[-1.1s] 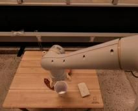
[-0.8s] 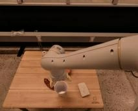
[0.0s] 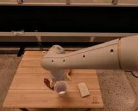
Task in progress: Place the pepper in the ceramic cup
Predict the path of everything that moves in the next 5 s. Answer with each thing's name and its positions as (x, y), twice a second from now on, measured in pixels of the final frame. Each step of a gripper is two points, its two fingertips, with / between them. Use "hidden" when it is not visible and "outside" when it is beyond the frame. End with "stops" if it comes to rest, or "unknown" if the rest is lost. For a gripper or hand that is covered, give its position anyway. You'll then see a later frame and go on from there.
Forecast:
dark red pepper: (49, 84) (49, 84) (49, 84) (49, 84) (49, 84) (49, 84) (49, 84) (49, 84) (49, 84) (48, 85) (45, 84)
robot's right gripper: (53, 86)/(70, 80) (53, 86)/(70, 80) (53, 86)/(70, 80) (49, 85)/(66, 78) (37, 86)/(53, 76) (34, 90)/(48, 79) (36, 90)/(48, 80) (38, 88)/(50, 79) (43, 85)/(48, 81) (43, 83)/(46, 81) (39, 83)/(41, 80)

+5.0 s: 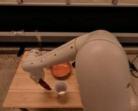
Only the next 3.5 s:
dark red pepper: (45, 84) (42, 81) (47, 76) (52, 77) (57, 78) (60, 81) (61, 85) (61, 89)
robot's right gripper: (39, 83)/(41, 80) (35, 78)/(38, 76) (41, 72)/(44, 70) (47, 72)/(50, 70) (51, 73)/(55, 71) (51, 77)/(63, 72) (51, 78)/(65, 73) (51, 79)/(65, 73)

